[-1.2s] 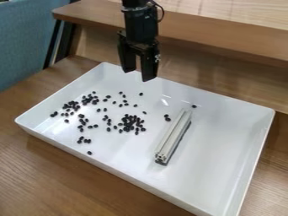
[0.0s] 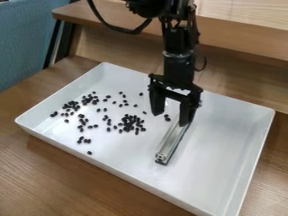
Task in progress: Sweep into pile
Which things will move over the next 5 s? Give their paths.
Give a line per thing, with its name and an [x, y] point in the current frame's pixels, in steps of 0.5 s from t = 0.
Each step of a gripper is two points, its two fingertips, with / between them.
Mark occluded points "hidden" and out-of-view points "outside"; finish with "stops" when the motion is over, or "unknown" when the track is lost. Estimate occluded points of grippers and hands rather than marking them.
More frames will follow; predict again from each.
silver aluminum bar: [173, 136] [173, 136] [173, 136] [173, 136] [174, 133] [174, 131] [172, 130] [168, 129] [150, 125] [130, 122] [113, 118]
black beans: [107, 117] [107, 117] [107, 117] [107, 117] [107, 117] [107, 117] [107, 117] [106, 117] [105, 116] [99, 113] [94, 111]
black robot gripper: [158, 114]/[184, 125] [153, 129]/[184, 139] [156, 137]/[187, 147] [161, 139]/[186, 149] [166, 135]/[181, 144] [167, 132]/[179, 141] [166, 131]/[178, 140] [161, 130]/[174, 139] [142, 126]/[155, 135] [122, 122]/[134, 130] [105, 118]/[118, 126]

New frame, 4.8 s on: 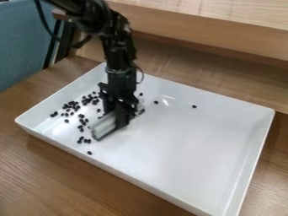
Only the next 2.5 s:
silver aluminum bar: [118, 119] [107, 117] [95, 114] [86, 112] stops
black beans: [95, 112] [92, 110] [88, 109] [86, 108] stops
black robot gripper: [110, 119]/[122, 128] [99, 117]/[111, 125] [88, 114]/[100, 121] [79, 110]/[93, 117] [80, 101]/[100, 109] [90, 79]/[111, 88]

